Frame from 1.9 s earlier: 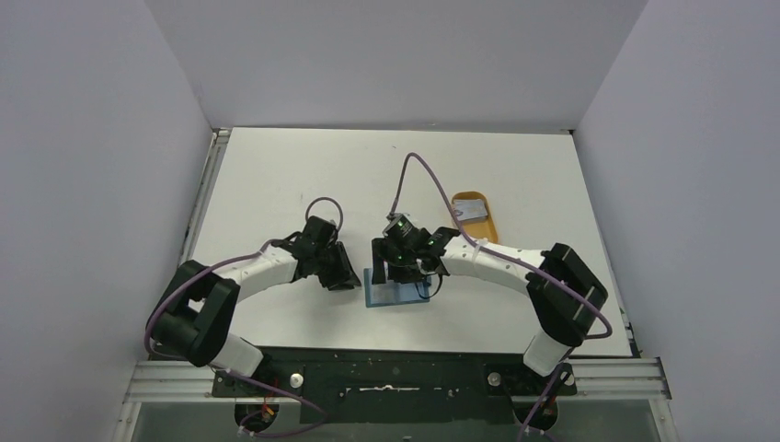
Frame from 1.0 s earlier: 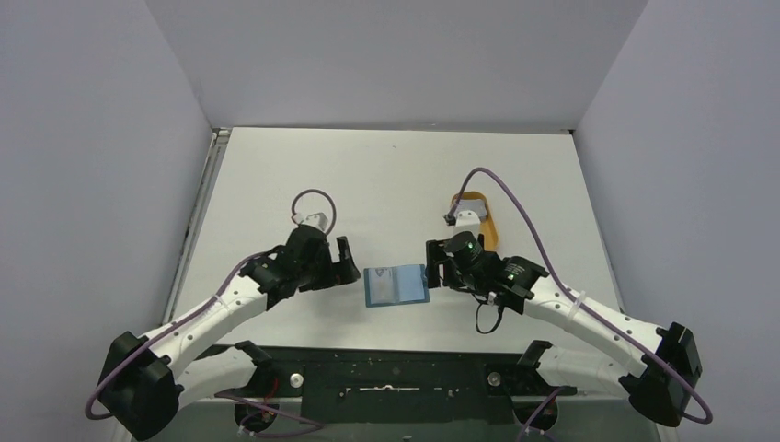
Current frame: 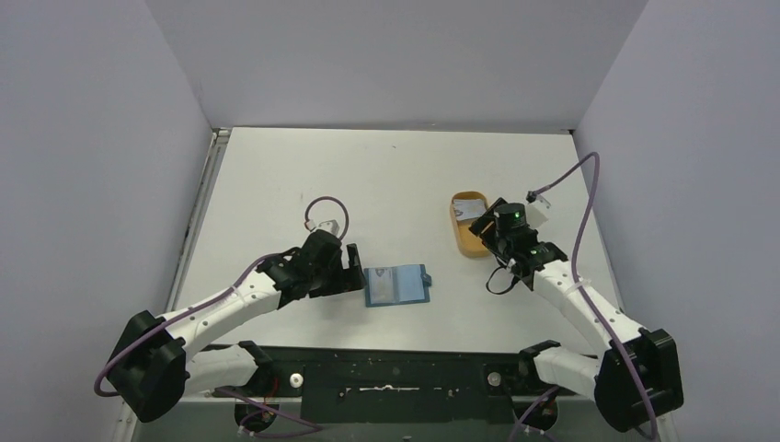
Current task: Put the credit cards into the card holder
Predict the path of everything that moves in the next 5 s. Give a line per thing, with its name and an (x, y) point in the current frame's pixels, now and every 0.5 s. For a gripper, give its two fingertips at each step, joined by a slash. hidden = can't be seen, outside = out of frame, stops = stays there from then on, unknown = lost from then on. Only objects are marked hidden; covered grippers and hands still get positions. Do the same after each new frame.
silver credit card: (469, 210) (469, 210) (469, 210) (469, 210) (469, 210) (469, 210) (461, 217) (441, 252) (437, 289) stops
robot's left gripper: (334, 288)/(365, 283) (336, 289)/(366, 283) (336, 290)/(365, 283) (337, 291)/(366, 284) (338, 291)/(366, 285) (338, 292)/(366, 285) (331, 286)/(361, 281) (345, 271)/(378, 265) (382, 268)/(412, 269) (372, 275)/(406, 284) (377, 279)/(398, 285)
robot's right gripper: (474, 225)/(494, 241) (463, 213)/(476, 233) (462, 211)/(472, 229) (463, 214)/(468, 223) (465, 217)/(468, 223) (469, 212)/(470, 214) (468, 203)/(470, 205) (438, 275)/(440, 275) (443, 299)/(445, 299) (455, 297)/(457, 297) (450, 302)/(452, 301)

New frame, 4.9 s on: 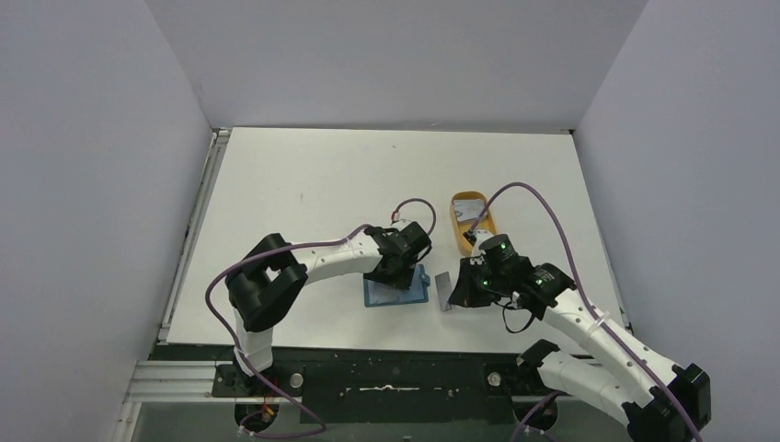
silver credit card: (444, 291) (433, 294) (422, 297) (422, 297) (422, 297) (421, 297) (419, 293) (413, 286) (415, 293) (409, 291) (403, 288)
robot's left gripper: (377, 279)/(398, 285) (377, 279)/(392, 282) (378, 279)/(390, 282) (360, 279)/(392, 286) (361, 277)/(396, 285) (366, 278)/(392, 283) (366, 278)/(389, 282) (366, 277)/(389, 282) (366, 277)/(387, 281) (364, 277)/(392, 282) (354, 273)/(388, 278)
robot's right gripper: (450, 301)/(453, 301) (432, 304)/(434, 304) (428, 304)/(430, 304) (428, 304)/(430, 305) (428, 305)/(430, 305) (429, 306)/(431, 306) (424, 300)/(426, 300) (418, 293)/(421, 293) (419, 302)/(422, 302) (411, 300)/(413, 300) (406, 297)/(408, 298)

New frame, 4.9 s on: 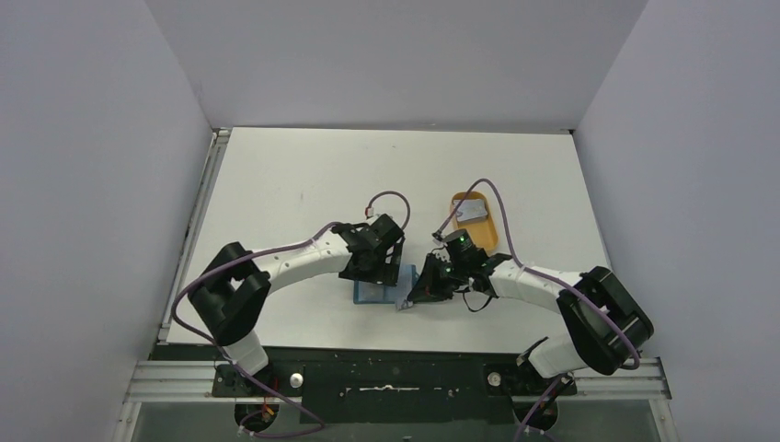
blue card holder: (385, 284) (385, 284) (384, 284) (384, 284) (384, 284) (384, 284) (381, 283) (378, 283) (373, 284) stops
silver credit card: (405, 288) (395, 287) (389, 288) (393, 280) (391, 282) (389, 283) (384, 281) (381, 282) (376, 283) stops
robot's left gripper: (355, 277)/(388, 283) (346, 274)/(381, 275) (345, 276)/(374, 274) (330, 280)/(358, 274) (330, 288)/(356, 280) (331, 288)/(357, 281) (334, 289)/(359, 282) (337, 290)/(361, 282) (338, 290)/(362, 283) (337, 288)/(356, 283) (337, 289)/(344, 287)
robot's right gripper: (408, 298)/(410, 299) (396, 294)/(398, 294) (391, 296)/(393, 297) (401, 283)/(403, 284) (396, 286)/(398, 286) (394, 288)/(396, 288) (388, 285)/(390, 286) (386, 288)/(387, 289) (382, 291)/(383, 292) (376, 291)/(378, 291) (373, 290)/(375, 291)

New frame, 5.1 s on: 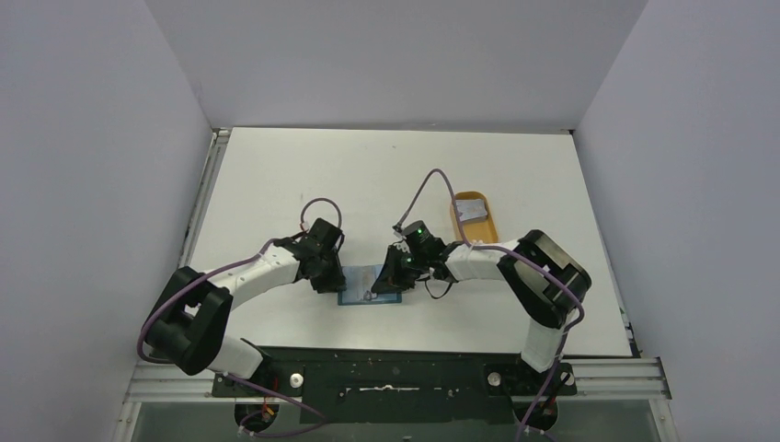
blue card holder: (369, 284) (369, 284) (372, 284) (374, 285) (379, 288) (382, 288) (385, 287) (389, 287) (401, 286) (399, 285) (392, 282)
silver credit card: (370, 283) (364, 283) (363, 284) (361, 286) hidden hidden (372, 288) (378, 287) (395, 285) hidden hidden
robot's left gripper: (337, 289)/(344, 287) (339, 289)/(345, 287) (336, 288)/(344, 284) (336, 288)/(337, 287) (346, 284)/(347, 283) (340, 285)/(342, 284) (334, 293)/(339, 291) (343, 295)/(346, 294) (374, 293)/(376, 292) (373, 295)/(376, 294) (343, 292)/(358, 287)
robot's right gripper: (373, 290)/(375, 291) (365, 291)/(367, 292) (358, 288)/(371, 291) (358, 289)/(372, 291) (360, 296)/(377, 294) (378, 274)/(405, 269) (404, 272)/(425, 267) (426, 279)/(429, 278) (419, 275)/(423, 274) (388, 268)/(391, 269) (363, 274)/(371, 274)

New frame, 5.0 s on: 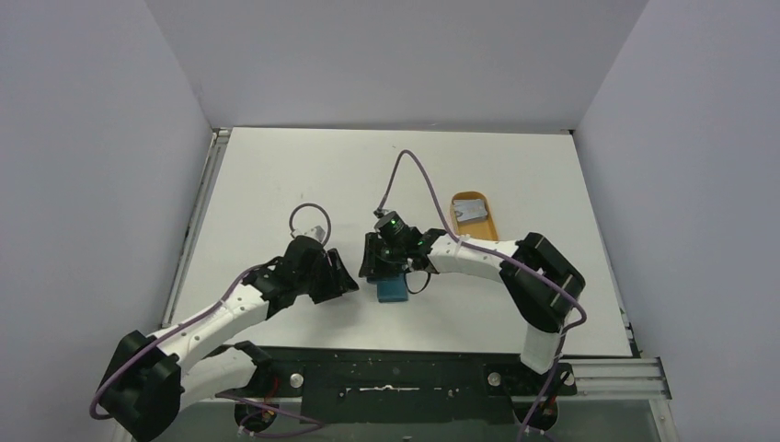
robot's left gripper: (341, 292)/(356, 286) (324, 288)/(347, 277) (333, 280)/(363, 269) (348, 277)/(379, 269) (354, 278)/(381, 271) (363, 272)/(382, 267) (368, 271)/(381, 267) (348, 278)/(375, 272) (360, 283)/(386, 281) (357, 288)/(376, 284) (366, 280)/(380, 276)
robot's right gripper: (360, 275)/(371, 275) (356, 259)/(386, 254) (395, 280)/(403, 278) (384, 288)/(393, 286) (383, 289)/(394, 287) (395, 286)/(415, 284) (395, 287)/(416, 292) (395, 286)/(417, 291) (399, 286)/(420, 290) (393, 284)/(415, 290) (387, 279)/(404, 290)

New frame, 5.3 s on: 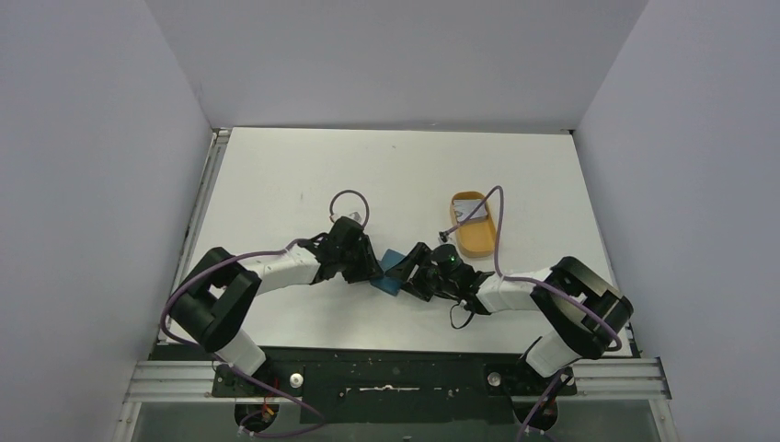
blue card holder: (392, 272) (397, 267) (404, 267) (408, 265) (408, 268) (436, 220) (433, 190) (428, 195) (423, 197) (420, 199) (418, 201)
robot's left gripper: (371, 279)/(381, 276) (381, 278)/(386, 276) (389, 278)/(394, 276) (392, 279)/(395, 277) (382, 283)/(393, 276) (315, 240)/(346, 225) (314, 219)/(341, 212) (328, 201)/(350, 203) (353, 182)/(367, 187) (385, 198)/(398, 203) (396, 201)/(402, 199)
robot's right gripper: (387, 273)/(401, 285) (398, 264)/(413, 276) (405, 269)/(423, 282) (401, 263)/(412, 274) (404, 275)/(408, 278) (442, 225)/(450, 223) (439, 200)/(444, 196) (436, 197)/(441, 194) (431, 201)/(435, 198) (425, 203)/(429, 201) (424, 204)/(428, 202)

